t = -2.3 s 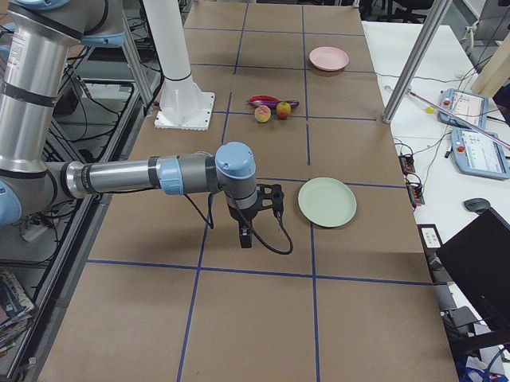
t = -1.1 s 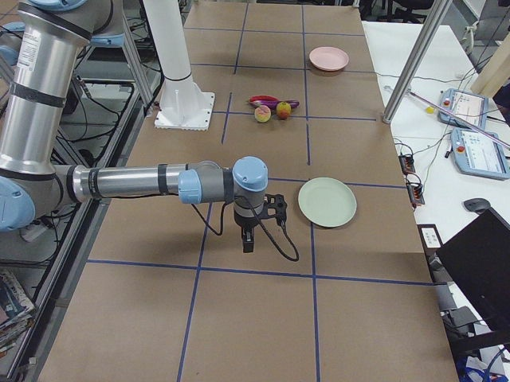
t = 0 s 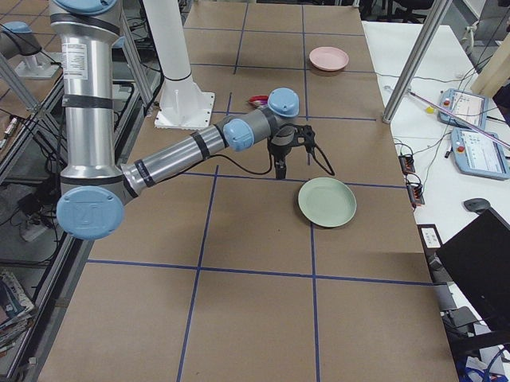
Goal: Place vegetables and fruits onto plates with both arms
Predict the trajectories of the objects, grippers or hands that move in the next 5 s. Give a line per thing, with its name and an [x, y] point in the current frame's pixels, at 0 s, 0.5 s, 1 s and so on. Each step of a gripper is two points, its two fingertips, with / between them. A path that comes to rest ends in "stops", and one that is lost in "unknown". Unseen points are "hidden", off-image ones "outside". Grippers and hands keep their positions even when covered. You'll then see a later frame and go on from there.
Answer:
yellow-pink peach: hidden hidden [262, 114] [263, 113] [264, 113] [269, 119] [291, 154] [312, 189] [321, 202] [326, 210] [326, 211]
left gripper: [280, 179]/[280, 174] [276, 144]/[276, 138] [272, 110]/[272, 103] [270, 112]/[269, 106] [269, 115]/[267, 109] [272, 124]/[269, 117] [296, 159]/[292, 153] [320, 195]/[315, 188] [330, 206]/[322, 196] [336, 210]/[325, 199] [333, 198]/[323, 187]
right gripper: outside outside outside outside outside outside outside [268, 74]/[270, 68] [263, 90]/[266, 83] [260, 103]/[263, 97] [262, 106]/[265, 101]

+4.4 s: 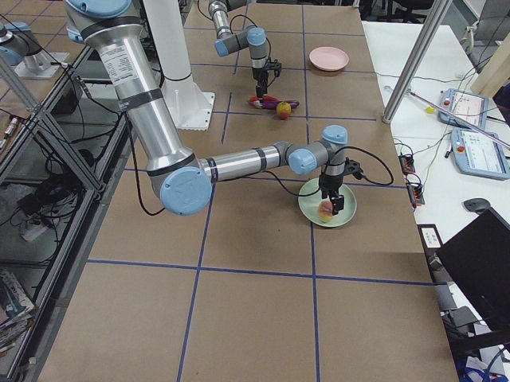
purple eggplant: [276, 104] [276, 105] [277, 105] [285, 89] [301, 76] [317, 62] [333, 48] [339, 50] [340, 53] stops
red chili pepper: [263, 99] [259, 93] [256, 87] [245, 77] hidden hidden hidden hidden hidden hidden hidden
left gripper: [336, 213]/[326, 201] [333, 201]/[324, 190] [330, 189]/[322, 179] [311, 159]/[305, 150] [302, 144]/[297, 136] [293, 132]/[290, 124] [285, 120]/[283, 112] [282, 117]/[281, 109] stops
right gripper: [260, 103]/[263, 96] [262, 105]/[265, 100] [264, 108]/[266, 103] [277, 92]/[279, 87] [293, 78]/[294, 74] [308, 65]/[309, 61] [323, 52]/[324, 47] [329, 54]/[330, 49] [330, 57]/[331, 52] [329, 57]/[331, 51] [329, 48]/[331, 42]

